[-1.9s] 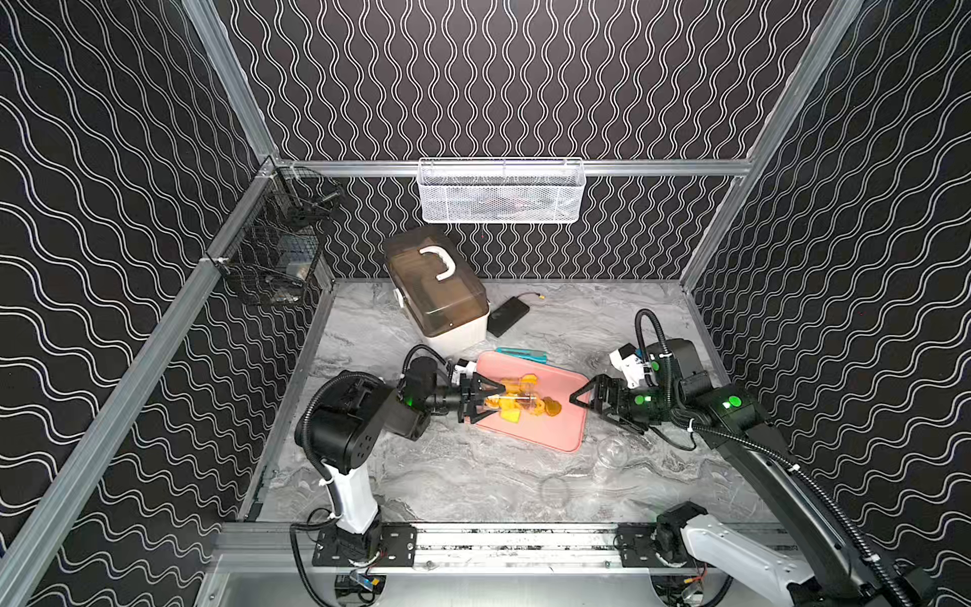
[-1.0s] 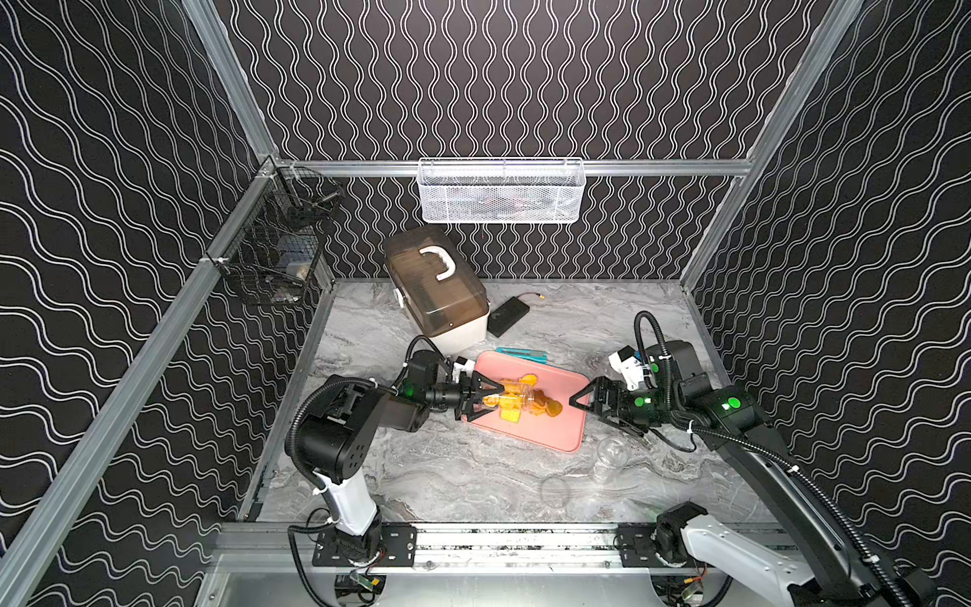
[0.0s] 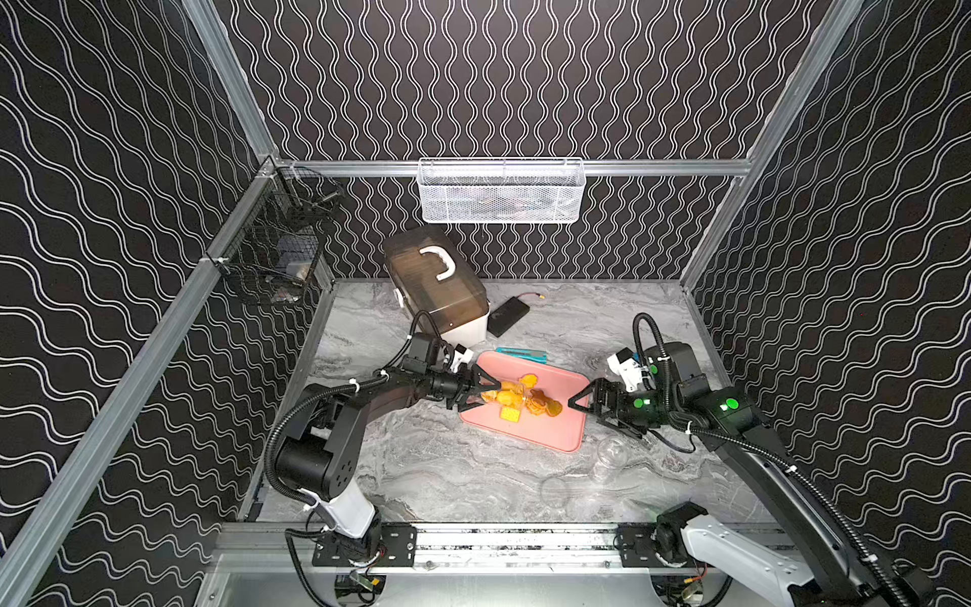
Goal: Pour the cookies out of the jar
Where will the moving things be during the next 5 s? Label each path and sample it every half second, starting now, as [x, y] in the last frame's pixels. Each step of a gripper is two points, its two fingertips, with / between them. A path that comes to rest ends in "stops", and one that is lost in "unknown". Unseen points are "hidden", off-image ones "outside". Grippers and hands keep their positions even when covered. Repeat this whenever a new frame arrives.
clear plastic jar: [499, 395] [493, 390] [486, 386] [476, 384] [478, 379] [481, 370] [490, 366] [492, 361] [496, 363] [501, 364] [507, 366]
robot's left gripper: [489, 399]/[500, 386] [484, 398]/[495, 385] [474, 388]/[485, 375] [465, 389]/[480, 378] [464, 386]/[481, 377] [467, 380]/[483, 371] [473, 374]/[486, 363] [478, 369]/[486, 357] [482, 369]/[484, 354] [489, 368]/[488, 354] [498, 375]/[497, 362]
robot's right gripper: [569, 403]/[597, 419] [569, 403]/[597, 419] [569, 402]/[596, 419] [568, 401]/[596, 417] [569, 401]/[596, 417] [573, 400]/[601, 416] [574, 391]/[602, 406] [569, 383]/[594, 399] [556, 373]/[567, 394] [544, 362]/[547, 383] [527, 364]/[532, 381]

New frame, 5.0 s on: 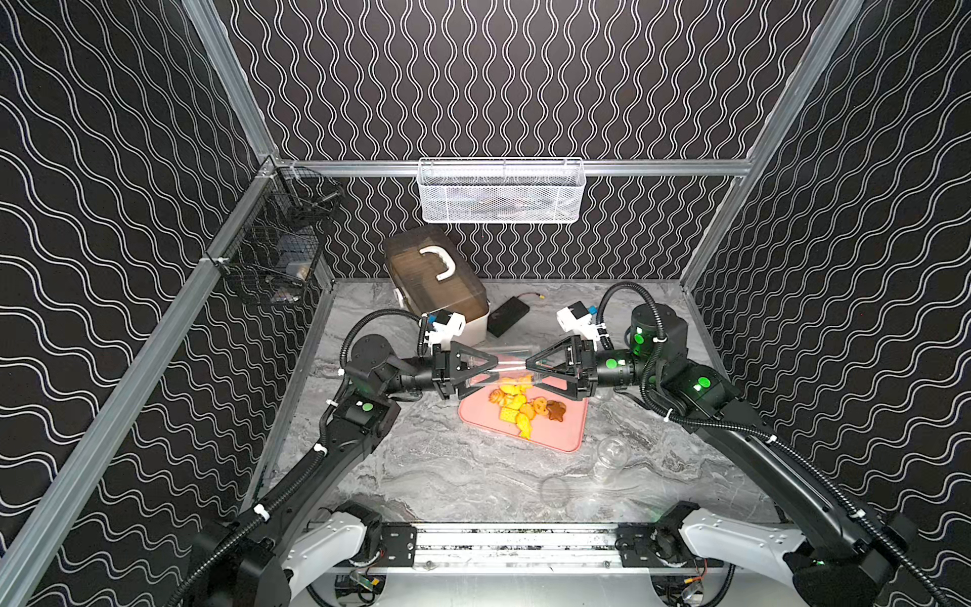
clear plastic jar: [507, 366] [513, 369] [519, 373] [522, 375] [523, 375] [524, 373] [528, 368] [539, 365] [546, 380] [543, 403] [536, 422]
robot's left gripper: [498, 375]/[497, 362] [504, 378]/[503, 366] [508, 380]/[507, 368] [511, 381]/[510, 369] [511, 380]/[511, 369] [511, 384]/[511, 365] [507, 385]/[511, 370] [483, 382]/[492, 366] [441, 389]/[467, 378] [412, 416]/[447, 407] [407, 417]/[444, 410]
robot's right gripper: [527, 364]/[532, 381] [527, 364]/[531, 380] [527, 367]/[530, 381] [532, 361]/[533, 376] [532, 363]/[533, 377] [532, 364]/[532, 377] [542, 358]/[543, 372] [557, 361]/[557, 375] [562, 373]/[571, 385] [543, 394]/[559, 401] [525, 414]/[548, 414]

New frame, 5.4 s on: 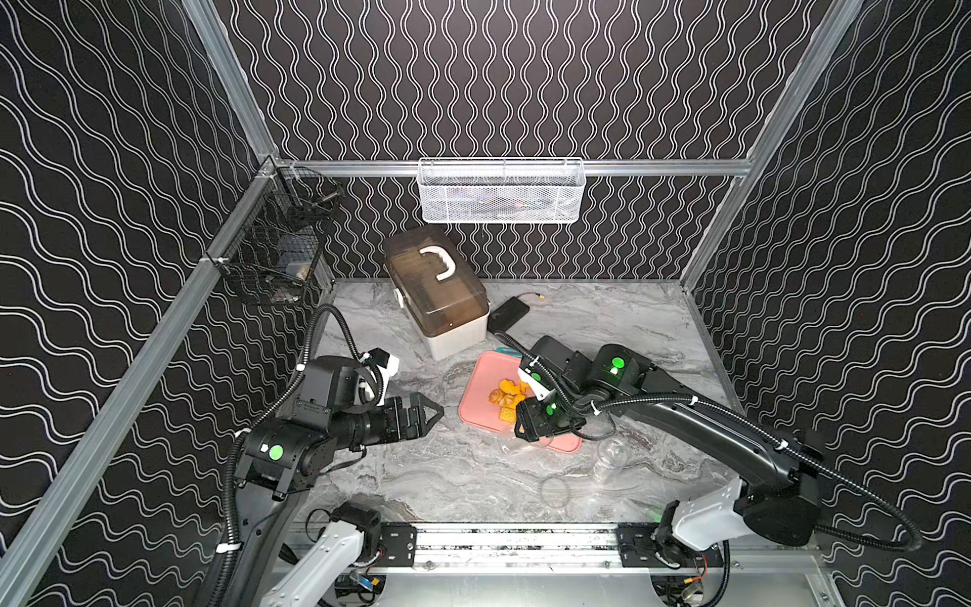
clear plastic jar: [531, 437] [531, 445] [530, 452] [529, 460] stops
robot's right gripper: [517, 433]/[543, 427] [516, 453]/[542, 442] [520, 465]/[545, 453] [521, 469]/[546, 457] [518, 470]/[543, 457] [517, 470]/[542, 457] [514, 471]/[540, 458] [509, 474]/[544, 456] [506, 473]/[546, 453] [500, 460]/[542, 441] [511, 430]/[555, 417]

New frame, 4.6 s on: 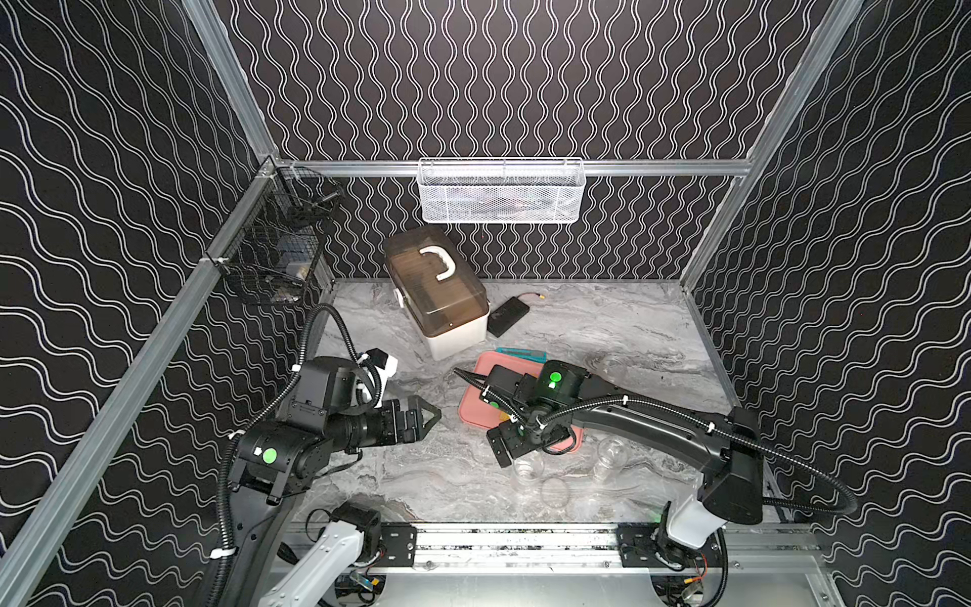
robot's left gripper: [403, 419]/[441, 414] [404, 417]/[442, 413] [406, 415]/[443, 410] [411, 402]/[449, 395] [397, 374]/[439, 364] [374, 357]/[417, 348] [368, 360]/[409, 354] [374, 365]/[412, 361] [376, 364]/[414, 362] stops
robot's right gripper: [500, 457]/[542, 439] [520, 417]/[563, 407] [571, 368]/[615, 371] [600, 341]/[640, 356] [624, 307]/[658, 324] [648, 331]/[686, 345] [635, 354]/[671, 367] [630, 363]/[665, 375] stops

